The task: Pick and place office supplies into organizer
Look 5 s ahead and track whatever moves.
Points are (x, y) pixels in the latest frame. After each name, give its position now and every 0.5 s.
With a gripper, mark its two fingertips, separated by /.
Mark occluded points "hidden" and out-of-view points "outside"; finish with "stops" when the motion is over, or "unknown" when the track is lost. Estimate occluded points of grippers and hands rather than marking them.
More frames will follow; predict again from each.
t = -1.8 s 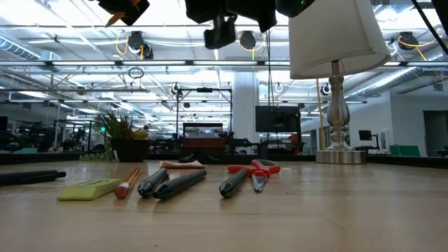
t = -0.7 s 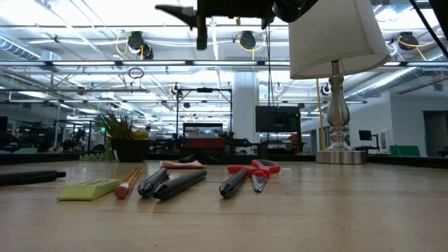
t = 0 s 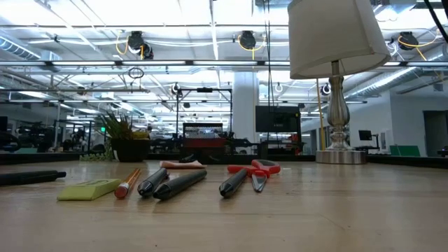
orange pencil: hidden hidden hidden hidden hidden hidden hidden (198, 85) (208, 93) (217, 111) (215, 126)
robot's left gripper: outside outside outside outside outside outside (129, 1)/outside stops
robot's right gripper: outside outside outside outside outside outside (189, 15)/(190, 15) (197, 57)/(198, 58) (208, 73)/(210, 73) (213, 86)/(216, 88) (198, 58)/(203, 63)

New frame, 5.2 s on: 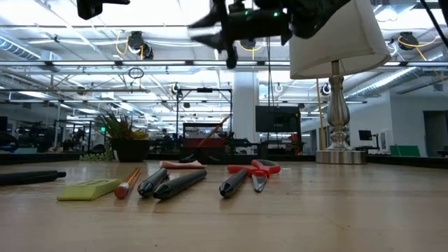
robot's left gripper: (131, 2)/outside (132, 4)/outside (139, 15)/outside (138, 16)/outside (132, 7)/outside stops
robot's right gripper: (191, 27)/(193, 36) (211, 8)/(214, 19) (257, 25)/(262, 31) (256, 117)/(262, 119) (257, 141)/(263, 143) (255, 143)/(261, 144) (260, 159)/(266, 161) (259, 165)/(264, 167) (227, 132)/(233, 138) (247, 132)/(263, 147) (257, 147)/(270, 155)

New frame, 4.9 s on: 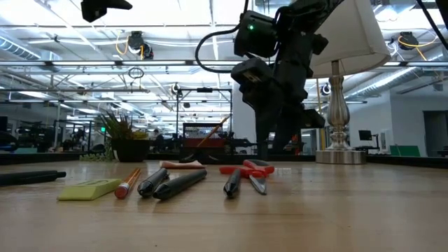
red-handled scissors: (252, 174) (252, 174) (252, 174) (252, 174) (253, 173) (253, 173) (253, 173) (257, 173) (263, 163) (221, 120) (207, 86)
robot's right gripper: (257, 148)/(271, 156) (255, 150)/(268, 156) (253, 150)/(265, 155) (256, 170)/(269, 174) (258, 168)/(270, 171) (262, 158)/(274, 160) (259, 169)/(270, 170) (264, 180)/(274, 181) (262, 181)/(264, 181) (228, 123)/(230, 124) (209, 64)/(210, 65)

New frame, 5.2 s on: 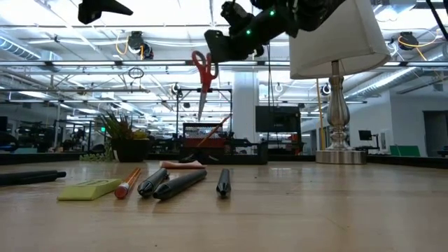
red-handled scissors: (205, 79) (207, 84) (211, 93) (210, 107) (208, 113) (198, 119) (188, 124) stops
robot's left gripper: (134, 13)/outside (135, 14)/outside (135, 16)/outside (135, 17)/outside (135, 17)/outside (135, 17)/outside (135, 17)/outside (135, 17)/outside (130, 16)/outside (126, 26)/(128, 5) (127, 42)/(131, 21)
robot's right gripper: (216, 61)/(217, 61) (218, 67)/(220, 67) (220, 67)/(221, 67) (213, 87)/(217, 85) (210, 90)/(217, 87) (203, 99)/(209, 96) (196, 63)/(205, 65) (197, 69)/(205, 77) (216, 83)/(227, 95) (228, 49)/(238, 60) (178, 1)/(182, 8)

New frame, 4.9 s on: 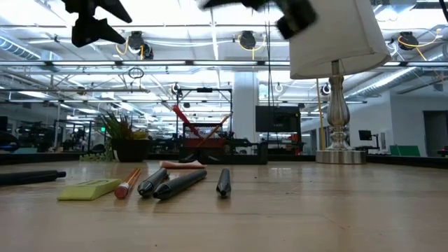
black pen: (224, 183) (224, 183) (224, 183) (224, 183) (224, 183) (224, 183) (224, 183) (224, 183) (214, 183) (232, 182) (242, 182)
robot's right gripper: (192, 0)/(196, 7) (219, 103)/(220, 104) (200, 112)/(211, 120) (145, 59)/(164, 83) (210, 118)/(234, 133) (199, 146)/(225, 161) (213, 161)/(237, 169) (221, 171)/(243, 177) (232, 176)/(253, 180) (213, 170)/(236, 177) (227, 183)/(250, 187)

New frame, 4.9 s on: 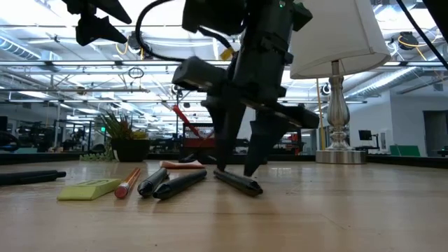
black pen: (238, 182) (258, 180) (278, 179) (264, 164) (229, 141) (211, 117) (200, 99) (200, 113) (200, 127) (200, 135) (200, 135)
robot's right gripper: (223, 179)/(247, 184) (239, 185)/(254, 187) (251, 193)/(255, 192) (225, 173)/(228, 173) (205, 139)/(208, 140) (192, 103)/(194, 104) (202, 84)/(204, 85) (198, 101)/(200, 102) (189, 99)/(200, 101) (195, 66)/(207, 70) (163, 84)/(170, 86)

